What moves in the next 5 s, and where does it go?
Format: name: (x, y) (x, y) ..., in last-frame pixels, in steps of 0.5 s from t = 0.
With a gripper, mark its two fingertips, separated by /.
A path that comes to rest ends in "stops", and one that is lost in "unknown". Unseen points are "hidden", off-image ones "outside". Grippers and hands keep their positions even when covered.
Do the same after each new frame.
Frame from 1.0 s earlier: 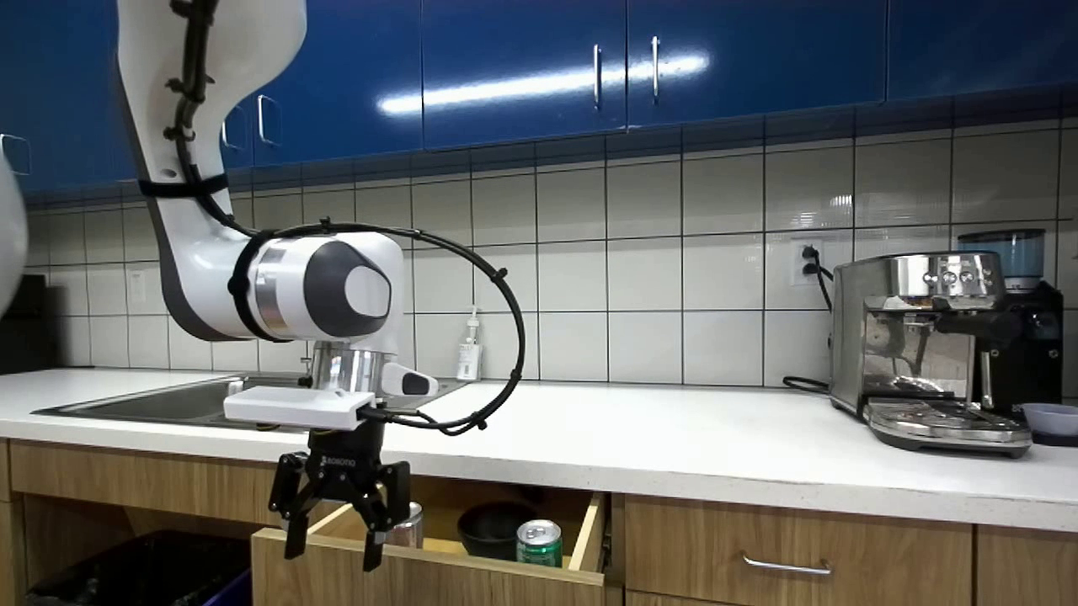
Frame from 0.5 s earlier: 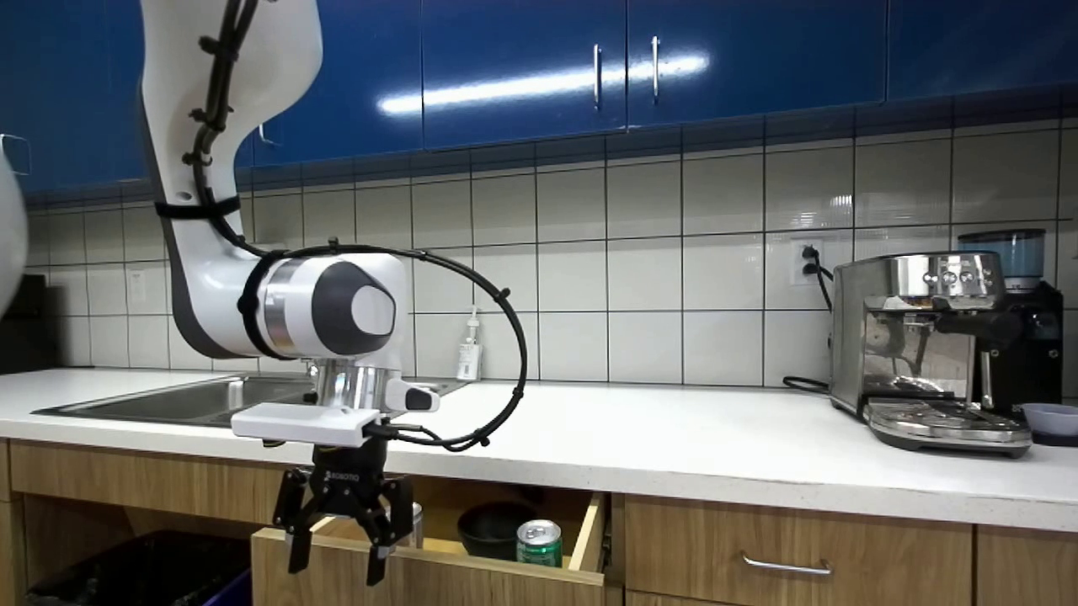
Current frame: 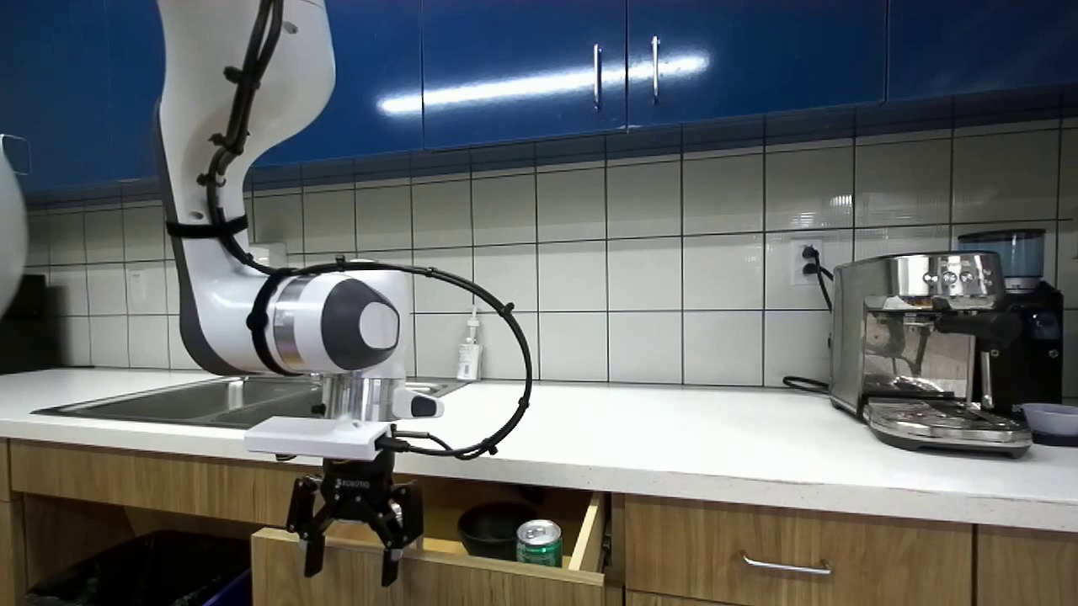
wooden drawer with metal handle: (441, 567) (444, 566) (449, 563) (454, 560) (459, 557) (464, 554) (468, 551) (470, 549) stops
green soda can: (539, 559) (542, 554) (546, 547) (549, 540) (553, 533) (555, 526) (557, 522) (558, 519) stops
silver soda can: (403, 537) (407, 532) (415, 526) (421, 521) (427, 516) (432, 511) (436, 507) (439, 504) stops
black bowl: (499, 532) (502, 527) (507, 521) (511, 516) (515, 510) (519, 504) (521, 500) (523, 498) (525, 496) hidden hidden
gripper: (387, 581)/(314, 574) (403, 574)/(332, 570) (414, 562)/(347, 557) (422, 551)/(358, 546) (432, 542)/(369, 537) (438, 535)/(377, 530) (445, 528)/(386, 523) (451, 523)/(393, 518) (459, 519)/(402, 515) (465, 515)/(407, 512) (470, 511)/(413, 507)

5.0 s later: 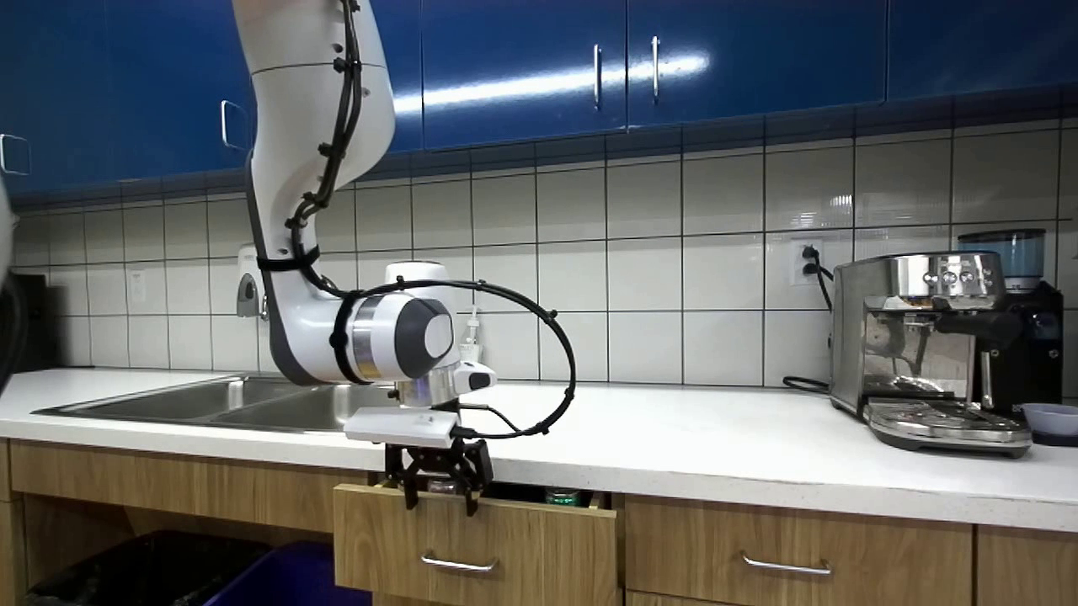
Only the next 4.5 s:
gripper: (470, 511)/(413, 507) (471, 509)/(415, 505) (467, 510)/(412, 505) (460, 513)/(405, 506) (454, 510)/(398, 503) (456, 489)/(401, 482) (457, 470)/(402, 464) (458, 443)/(402, 438) (459, 426)/(403, 422) (459, 426)/(403, 422)

